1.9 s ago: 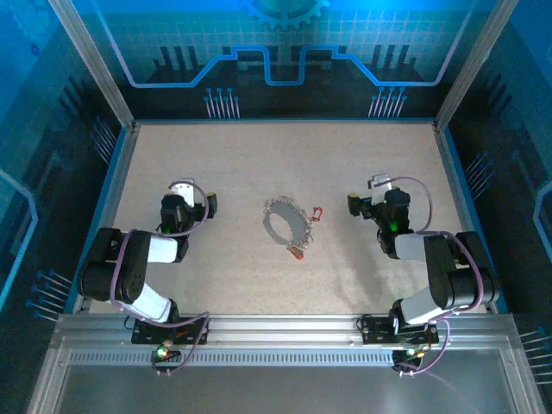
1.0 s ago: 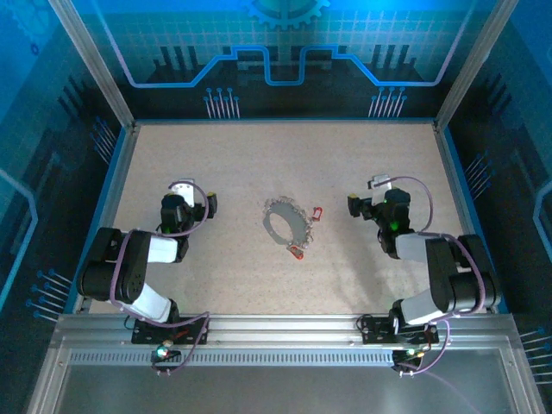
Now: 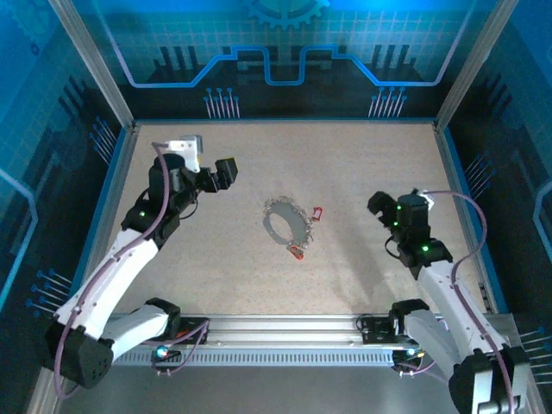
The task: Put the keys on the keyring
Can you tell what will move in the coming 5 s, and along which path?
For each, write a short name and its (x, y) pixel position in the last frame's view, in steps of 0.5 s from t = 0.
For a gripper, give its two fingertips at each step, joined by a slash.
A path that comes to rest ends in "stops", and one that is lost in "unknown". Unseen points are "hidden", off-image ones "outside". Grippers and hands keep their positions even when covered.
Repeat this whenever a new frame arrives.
robot's left gripper: (200, 160)/(231, 160) (230, 179)/(256, 182) (229, 179)/(255, 182) (227, 177)/(254, 180) (225, 177)/(252, 181) (225, 177)/(252, 180) (224, 176)/(252, 180) (224, 177)/(252, 181) (225, 177)/(252, 181) (235, 183)/(258, 195) (260, 204)/(268, 226)
robot's right gripper: (379, 198)/(401, 217) (314, 244)/(329, 243) (294, 236)/(303, 234) (286, 235)/(296, 236) (288, 245)/(298, 248) (293, 243)/(302, 246) (293, 241)/(295, 242) (291, 240)/(296, 242) (292, 243)/(294, 244) (287, 235)/(288, 235) (281, 216)/(282, 216)

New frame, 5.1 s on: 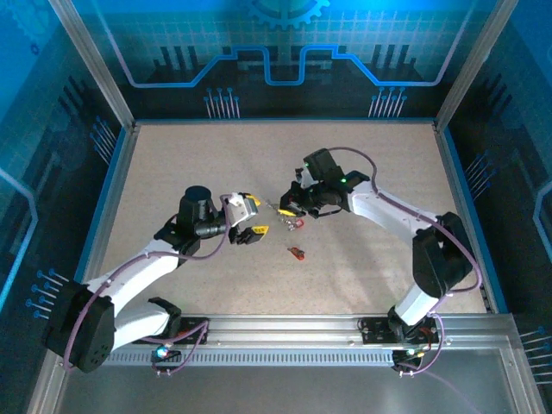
metal keyring plate with small rings: (285, 216) (276, 221) (280, 231) (281, 221) (271, 237) (269, 248) (269, 229) (268, 233) (268, 246) (270, 245) (269, 232)
robot's left gripper: (260, 204)/(268, 227) (252, 196)/(261, 223) (246, 191)/(257, 216) (254, 200)/(260, 215) (263, 208)/(266, 220) (266, 212)/(267, 220) (266, 215)/(267, 222) (266, 219)/(267, 220) stops
robot's right gripper: (280, 210)/(280, 210) (281, 204)/(281, 204) (284, 205)/(284, 205) (280, 208)/(280, 208) (274, 213)/(274, 213) (269, 218)/(269, 218) (268, 218)/(268, 217) (267, 217)/(267, 217) (275, 229)/(276, 218) (273, 230)/(274, 219) (270, 224)/(270, 218)

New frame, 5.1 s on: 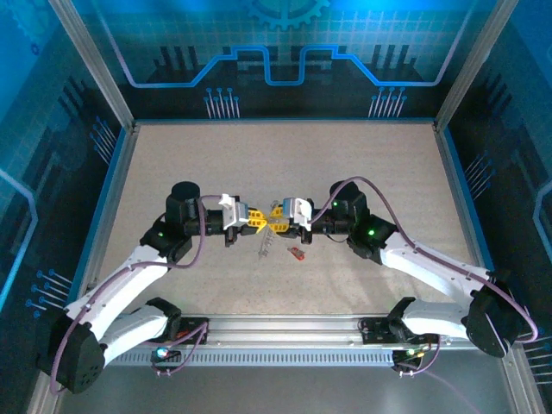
metal keyring plate with small rings: (269, 229) (264, 238) (262, 244) (280, 233) (269, 246) (276, 244) (268, 247) (270, 244) (278, 240) (282, 245) (279, 251)
robot's left gripper: (267, 221)/(267, 221) (269, 218)/(269, 219) (269, 218)/(269, 219) (270, 221)/(270, 227) (272, 228)/(272, 228) (272, 227)/(272, 227) (272, 227)/(272, 228) (275, 225)/(275, 226) (276, 225)/(276, 225) (274, 229)/(274, 233) (275, 232)/(275, 237)
robot's right gripper: (270, 225)/(271, 217) (273, 221)/(274, 217) (274, 219)/(274, 218) (276, 223)/(276, 223) (277, 228)/(277, 228) (277, 228)/(277, 228) (277, 232)/(278, 226) (279, 232)/(280, 222) (279, 225)/(279, 225) (282, 230)/(282, 230) (280, 232)/(280, 232)

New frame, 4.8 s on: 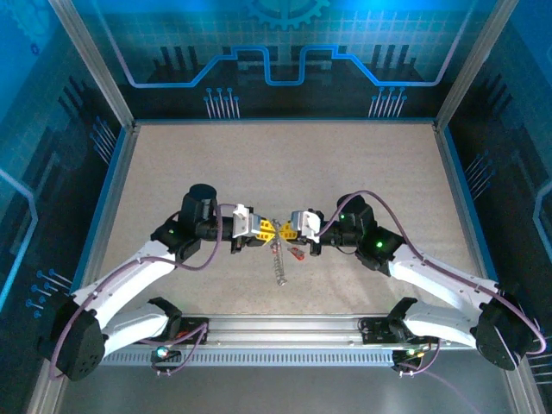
metal keyring plate with small rings: (279, 252) (279, 251) (279, 250) (277, 249) (275, 248) (272, 248) (266, 245) (263, 241) (263, 242) stops
robot's left gripper: (274, 231)/(274, 236) (276, 233)/(276, 236) (275, 232)/(275, 233) (272, 229)/(272, 229) (269, 231)/(269, 232) (267, 232)/(267, 233) (262, 229)/(262, 229) stops
robot's right gripper: (281, 232)/(281, 232) (279, 234)/(279, 234) (279, 237)/(282, 223) (300, 235)/(309, 222) (309, 251)/(317, 247) (300, 255)/(307, 252) (295, 253)/(304, 249) (303, 251)/(310, 247) (301, 253)/(309, 249) stops

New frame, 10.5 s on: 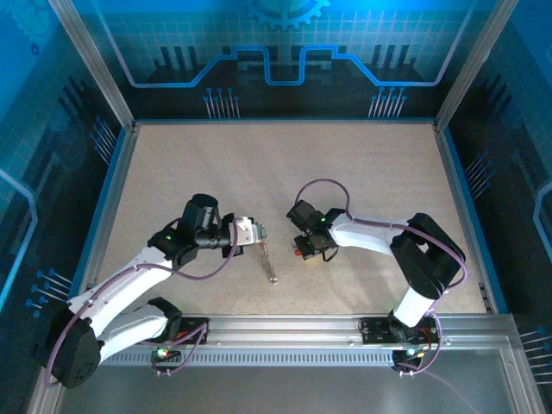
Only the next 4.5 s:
red-headed key: (297, 250) (302, 250) (287, 242) (277, 240) (275, 238) stops
robot's left gripper: (260, 235)/(260, 236) (261, 236)/(261, 236) (264, 240)/(264, 240) (267, 234)/(267, 235) (267, 231)/(267, 232) (266, 229)/(266, 230) (265, 227)/(265, 228) (265, 226)/(265, 227) (266, 225)/(266, 226) (269, 228)/(269, 229)
robot's right gripper: (309, 247)/(310, 247) (305, 241)/(305, 241) (287, 236)/(287, 236) (279, 238)/(279, 237) (276, 234)/(276, 234) (274, 230)/(274, 230) (272, 225)/(272, 225) (272, 227)/(273, 227) (272, 227)/(273, 226) (280, 231)/(284, 223)

